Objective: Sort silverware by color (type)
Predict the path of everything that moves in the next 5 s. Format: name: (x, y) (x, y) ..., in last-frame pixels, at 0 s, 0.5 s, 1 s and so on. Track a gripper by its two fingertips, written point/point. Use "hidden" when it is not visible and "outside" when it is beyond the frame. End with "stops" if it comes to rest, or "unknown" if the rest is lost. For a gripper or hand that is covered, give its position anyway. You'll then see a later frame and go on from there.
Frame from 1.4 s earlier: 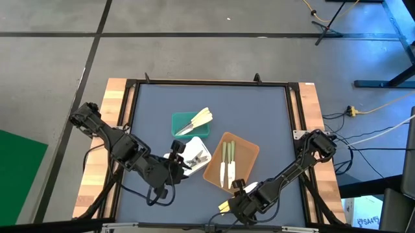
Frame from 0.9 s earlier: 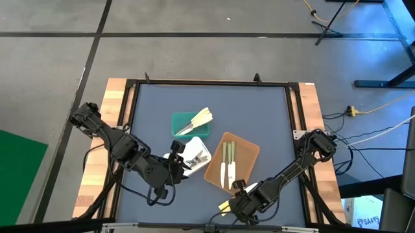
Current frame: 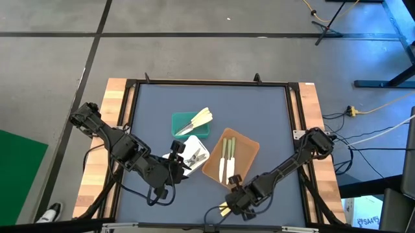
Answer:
yellow-handled knife: (239, 201) (239, 201) (239, 201) (239, 201) (239, 201) (239, 201) (239, 202) (239, 202) (239, 202) (233, 207) (231, 203)
robot's left gripper: (192, 170)/(189, 176) (192, 170)/(189, 176) (192, 170)/(189, 176) (192, 170)/(189, 176) (192, 170)/(189, 176) (192, 170)/(189, 176) (192, 170)/(189, 176) (192, 170)/(189, 176) (192, 170)/(189, 176) (186, 174)/(183, 181) (173, 175)/(169, 182)
robot's right gripper: (235, 203)/(234, 198) (237, 206)/(235, 201) (236, 210)/(234, 205) (239, 210)/(237, 205) (238, 208)/(236, 204) (237, 207)/(235, 202) (239, 207)/(237, 202) (238, 206)/(237, 204) (238, 206)/(238, 205) (231, 210)/(230, 210) (227, 204)/(227, 203)

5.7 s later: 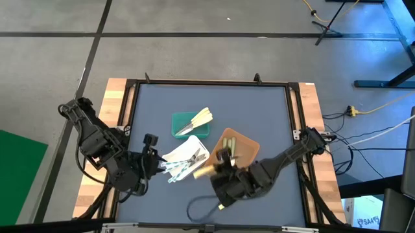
yellow-handled knife: (217, 166) (200, 142) (191, 139) (190, 139) (190, 139) (189, 137) (189, 136) (188, 134) (189, 132) (191, 128) (189, 127)
robot's left gripper: (167, 163)/(165, 170) (168, 154)/(169, 160) (173, 140)/(177, 144) (175, 138)/(179, 142) (175, 134)/(179, 138) (178, 130)/(183, 133) (180, 130)/(183, 132) (180, 130)/(182, 131) (181, 130)/(182, 131) (187, 129)/(188, 130) (198, 117)/(199, 119)
robot's right gripper: (215, 167)/(215, 167) (197, 142)/(197, 142) (187, 137)/(187, 136) (187, 136)/(187, 136) (187, 136)/(187, 136) (187, 137)/(187, 136) (186, 137)/(187, 136) (185, 140)/(186, 140) (185, 146)/(186, 141) (202, 149)/(203, 143) (239, 150)/(241, 145)

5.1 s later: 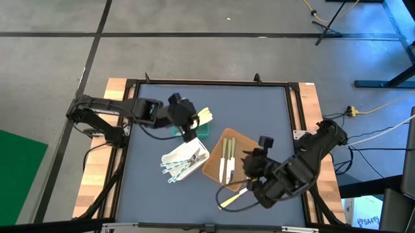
robot's left gripper: (198, 114)/(199, 116) (193, 110)/(193, 112) (195, 115)/(195, 117) (195, 117)/(196, 119) (199, 114)/(199, 116) (199, 113)/(201, 117) (200, 112)/(201, 116) (198, 115)/(200, 120) (195, 143)/(197, 149) (194, 154)/(195, 160) (194, 153)/(195, 159)
robot's right gripper: (242, 156)/(243, 151) (252, 162)/(253, 157) (249, 166)/(251, 161) (247, 172)/(248, 167) (247, 173)/(248, 168) (247, 173)/(248, 168) (248, 175)/(248, 170) (243, 189)/(243, 184) (235, 201)/(234, 196) (231, 208)/(230, 203) (227, 208)/(226, 203)

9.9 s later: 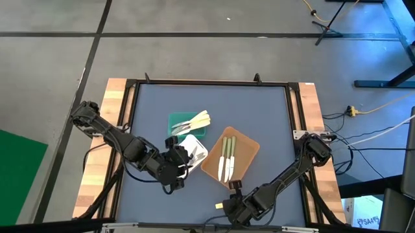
yellow-handled knife: (238, 202) (234, 190) (219, 173) (199, 168) (185, 159) (184, 156) (184, 153) (184, 154) (184, 154) (185, 147) (187, 136)
robot's left gripper: (192, 160)/(193, 166) (187, 170)/(187, 177) (181, 179)/(181, 186) (165, 176)/(166, 183) (169, 157)/(172, 163) (174, 146)/(177, 151) (175, 143)/(178, 148) (176, 144)/(177, 146) (176, 144)/(177, 146) (177, 144)/(179, 146) (182, 136)/(184, 138)
robot's right gripper: (229, 204)/(229, 202) (225, 194)/(225, 192) (211, 168)/(211, 167) (188, 166)/(188, 165) (177, 154)/(177, 153) (177, 151)/(177, 150) (178, 149)/(178, 148) (178, 149)/(178, 148) (177, 151)/(178, 149) (177, 150)/(178, 149) (204, 151)/(205, 149)

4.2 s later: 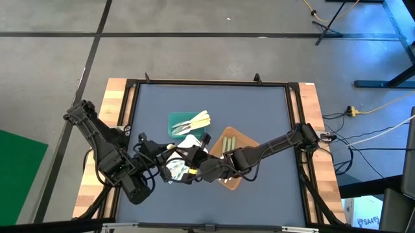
yellow-handled knife: (184, 154) (186, 143) (187, 132) (189, 123) stops
robot's left gripper: (176, 144)/(177, 147) (179, 142)/(180, 144) (188, 131)/(190, 133) (195, 108)/(196, 110) (195, 111)/(196, 113) (197, 118)/(198, 120) (197, 119)/(198, 121) (198, 119)/(199, 122) (199, 116)/(201, 120) (200, 110)/(201, 115) (167, 106)/(168, 111)
robot's right gripper: (177, 150)/(178, 149) (185, 151)/(185, 149) (223, 147)/(223, 145) (265, 122)/(266, 121) (273, 126)/(273, 125) (278, 133)/(278, 131) (270, 141)/(270, 140) (264, 128)/(264, 127) stops

